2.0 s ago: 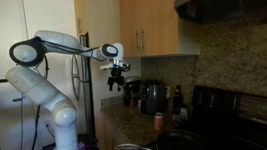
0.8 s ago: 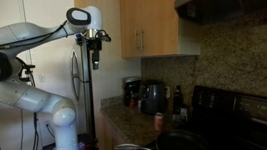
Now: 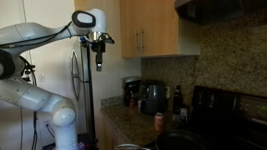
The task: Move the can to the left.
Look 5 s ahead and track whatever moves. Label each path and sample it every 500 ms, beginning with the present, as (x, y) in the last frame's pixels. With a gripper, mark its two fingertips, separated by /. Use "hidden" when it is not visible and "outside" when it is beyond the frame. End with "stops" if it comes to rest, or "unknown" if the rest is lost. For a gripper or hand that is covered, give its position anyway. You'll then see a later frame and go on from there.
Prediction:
gripper: (100, 71)/(98, 71) (118, 84)/(119, 81) (121, 86)/(122, 82) (137, 94)/(139, 89) (138, 97)/(141, 93) (144, 104)/(148, 99) (146, 108)/(150, 104) (151, 113)/(155, 108) (152, 113)/(157, 108) (153, 117)/(158, 112) (156, 120)/(161, 115)

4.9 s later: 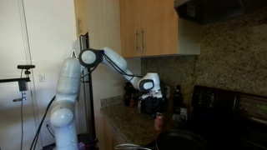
orange-pink soda can: (159, 121) (159, 121) (159, 120) (156, 117) (147, 113) (135, 106) (125, 100) (113, 96) (104, 95) (105, 95) (107, 97)
gripper: (155, 119)/(161, 114) (156, 121)/(162, 116) (158, 122)/(162, 118) (156, 117)/(159, 113) (145, 111)/(147, 108) (138, 106)/(138, 103) (128, 98)/(127, 95) (113, 95)/(111, 92) (108, 93)/(105, 91) (108, 92)/(104, 90) (110, 95)/(106, 93)

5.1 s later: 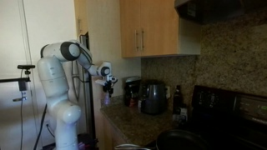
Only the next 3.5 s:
orange-pink soda can: (107, 98) (110, 99) (110, 102) (109, 106) (110, 104) stops
gripper: (110, 97)/(106, 95) (113, 97)/(109, 96) (113, 101)/(108, 99) (111, 104)/(107, 103) (113, 103)/(109, 102) (113, 103)/(109, 102) (113, 101)/(107, 100) (116, 94)/(111, 94)

